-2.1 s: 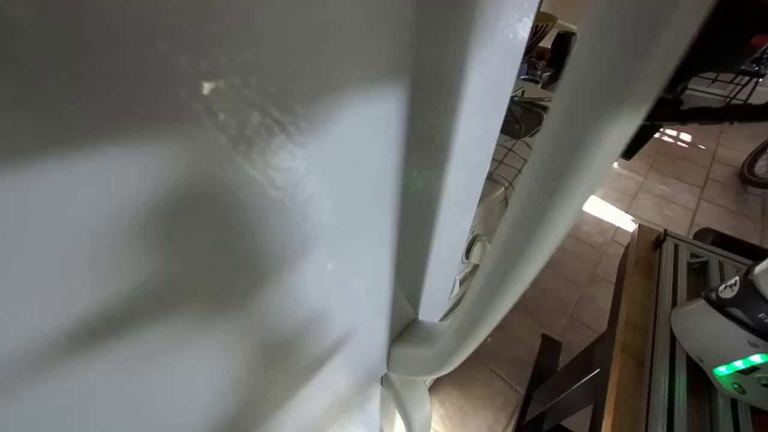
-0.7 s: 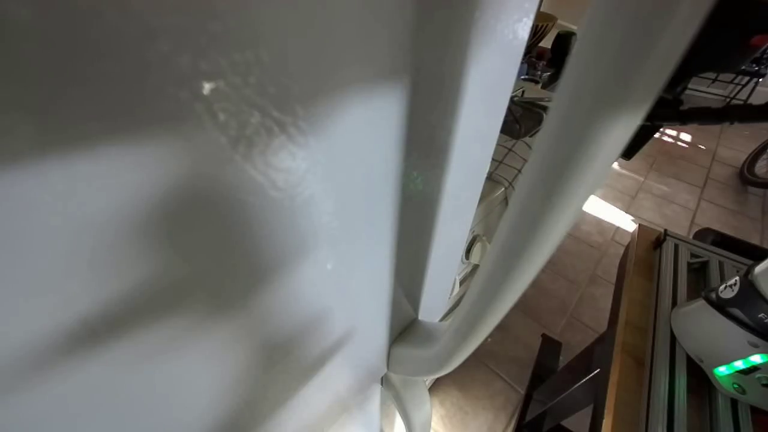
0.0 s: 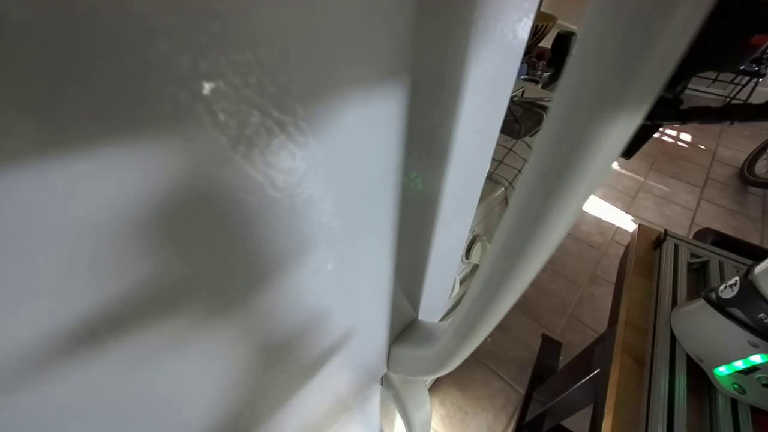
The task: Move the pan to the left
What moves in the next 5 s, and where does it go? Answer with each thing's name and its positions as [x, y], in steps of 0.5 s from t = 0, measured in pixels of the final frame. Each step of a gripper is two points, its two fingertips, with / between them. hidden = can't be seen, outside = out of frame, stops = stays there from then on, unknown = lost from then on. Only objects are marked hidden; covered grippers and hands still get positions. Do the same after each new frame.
black robot gripper: [624, 157]/[594, 138] [597, 113]/[570, 94] [532, 58]/[511, 36] outside outside outside outside outside outside outside outside

